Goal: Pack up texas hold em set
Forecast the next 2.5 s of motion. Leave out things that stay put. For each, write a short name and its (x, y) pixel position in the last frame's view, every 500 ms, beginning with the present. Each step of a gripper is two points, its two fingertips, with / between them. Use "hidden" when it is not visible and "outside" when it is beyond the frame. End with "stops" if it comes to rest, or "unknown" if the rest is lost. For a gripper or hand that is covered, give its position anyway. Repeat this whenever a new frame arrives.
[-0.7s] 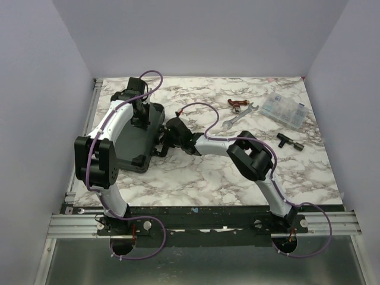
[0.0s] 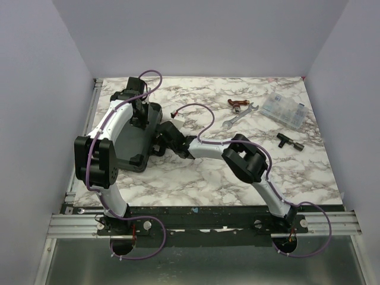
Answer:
robot's left gripper: (145, 128)/(146, 128) (145, 128)/(146, 128) (146, 130)/(147, 130) (139, 120)/(156, 122) (119, 114)/(142, 119) (98, 122)/(126, 128)
robot's right gripper: (158, 141)/(158, 141) (159, 138)/(159, 138) (194, 123)/(195, 123) (251, 131)/(263, 132) (282, 126)/(306, 132) (300, 119)/(325, 126)

